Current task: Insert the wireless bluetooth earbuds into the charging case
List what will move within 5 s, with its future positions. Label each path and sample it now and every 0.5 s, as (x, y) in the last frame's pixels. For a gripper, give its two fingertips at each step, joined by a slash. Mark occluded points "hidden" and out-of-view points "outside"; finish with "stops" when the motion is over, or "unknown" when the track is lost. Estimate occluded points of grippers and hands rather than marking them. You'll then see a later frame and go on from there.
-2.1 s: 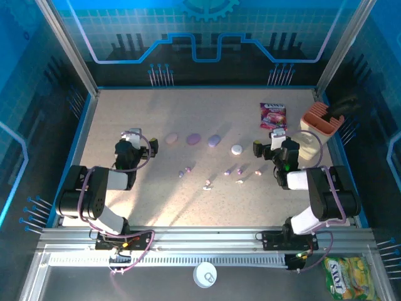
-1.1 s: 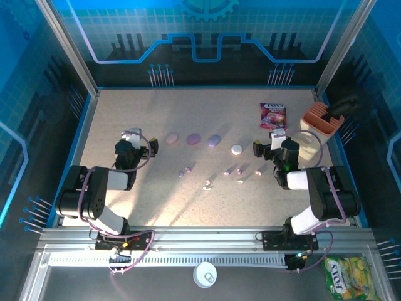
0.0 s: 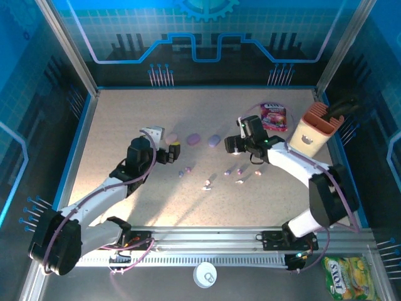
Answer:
white charging case: (237, 149) (237, 149) (236, 149) (235, 148) (232, 145) (229, 141) (228, 138) (227, 137) (223, 135) (225, 133) (230, 133)
robot's left gripper: (155, 137)/(177, 143) (157, 139)/(178, 145) (158, 141)/(179, 147) (161, 141)/(182, 148) (188, 149)/(207, 158) (213, 147)/(223, 154) (222, 139)/(230, 145) (226, 137)/(229, 139) (224, 137)/(225, 138) (225, 135)/(225, 135) (229, 136)/(229, 136)
robot's right gripper: (230, 143)/(251, 139) (231, 150)/(247, 148) (229, 151)/(243, 149) (230, 151)/(240, 150) (229, 143)/(238, 146) (224, 137)/(232, 141) (223, 135)/(230, 140) (223, 133)/(229, 137) (224, 130)/(234, 135) (237, 137)/(243, 137) (234, 130)/(236, 132)

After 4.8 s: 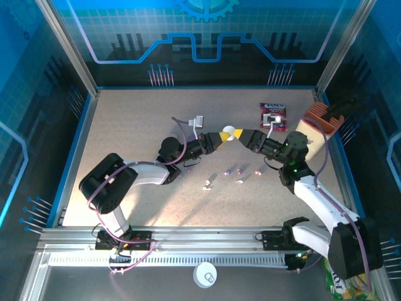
white charging case: (229, 133) (230, 133) (231, 134) (234, 136) (226, 149) (222, 154) (221, 153) (221, 152) (220, 152) (216, 154) (204, 154)
robot's left gripper: (229, 135)/(229, 135) (230, 135)/(230, 135) (230, 136)/(230, 135) (219, 138)/(222, 145) (223, 153)/(225, 167) (224, 157)/(224, 165) (224, 158)/(224, 161) (223, 155)/(223, 158) (221, 157)/(221, 160) (216, 158)/(217, 161) (205, 159)/(206, 162)
robot's right gripper: (235, 131)/(238, 133) (235, 130)/(235, 131) (235, 133)/(235, 134) (238, 133)/(239, 132) (230, 148)/(231, 146) (226, 153)/(226, 151) (225, 154)/(226, 151) (224, 151)/(232, 140) (227, 138)/(239, 128) (248, 151)/(264, 153) (236, 169)/(250, 172)

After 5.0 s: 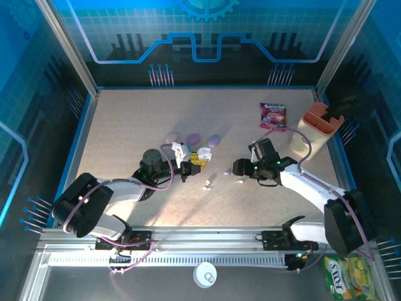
robot's right gripper: (236, 169)/(250, 172) (239, 175)/(248, 178) (239, 177)/(246, 180) (232, 173)/(239, 175) (238, 178)/(243, 179) (235, 178)/(240, 180) (234, 179)/(238, 180) (235, 180)/(237, 181) (236, 181)/(240, 182) stops

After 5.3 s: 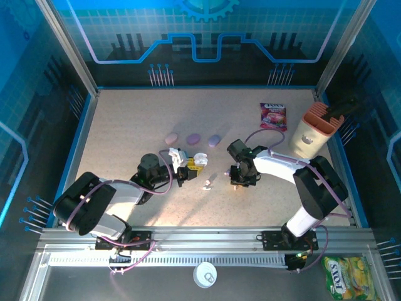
white charging case: (200, 160) (201, 159) (213, 159) (214, 158) (214, 158) (215, 157) (216, 157) (216, 156) (202, 150) (173, 135) (165, 132)
white earbud: (236, 186) hidden hidden hidden hidden (218, 157) (218, 158) (219, 158) (205, 151) (176, 136) (168, 132)
robot's left gripper: (201, 164)/(202, 167) (202, 163)/(203, 166) (213, 163)/(214, 166) (216, 164)/(217, 167) (216, 163)/(217, 166) (216, 162)/(217, 165) (217, 162)/(218, 165) (217, 161)/(218, 164) (206, 155)/(208, 158) (174, 140)/(176, 141) (164, 133)/(166, 134)
robot's right gripper: (235, 184)/(239, 184) (236, 170)/(239, 170) (234, 151)/(237, 150) (221, 150)/(224, 148) (219, 152)/(221, 151) (219, 154)/(221, 153) (220, 157)/(223, 156) (222, 156)/(232, 152) (223, 160)/(234, 156) (208, 181)/(220, 174) (203, 189)/(209, 184)

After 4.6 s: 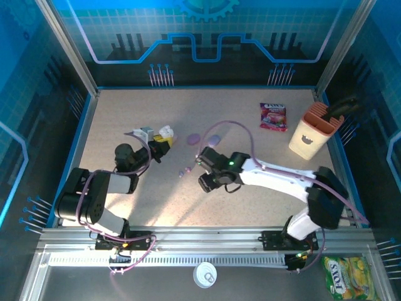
white earbud: hidden hidden hidden (209, 188) (223, 190) (237, 192) (245, 193) stops
robot's right gripper: (206, 183)/(217, 176) (203, 189)/(208, 185) (202, 190)/(206, 186) (206, 187)/(208, 185) (223, 181)/(226, 180) (242, 192)/(248, 191) (236, 187)/(244, 183) (242, 192)/(247, 189) stops

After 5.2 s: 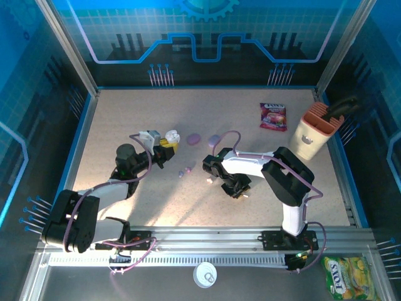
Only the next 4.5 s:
white charging case: (172, 137) (183, 140) (195, 142) (206, 142) (218, 142) (223, 142) stops
white earbud: (175, 138) (186, 141) (193, 144) hidden hidden hidden hidden hidden hidden hidden
robot's left gripper: (175, 142)/(177, 144) (179, 145)/(182, 147) (201, 147)/(203, 150) (221, 147)/(223, 150) stops
robot's right gripper: (243, 194)/(246, 192) (242, 186)/(245, 185) (235, 157)/(238, 157) (230, 142)/(233, 142) (227, 141)/(229, 142) (226, 140)/(229, 140) (226, 140)/(228, 140) (226, 141)/(228, 141) stops

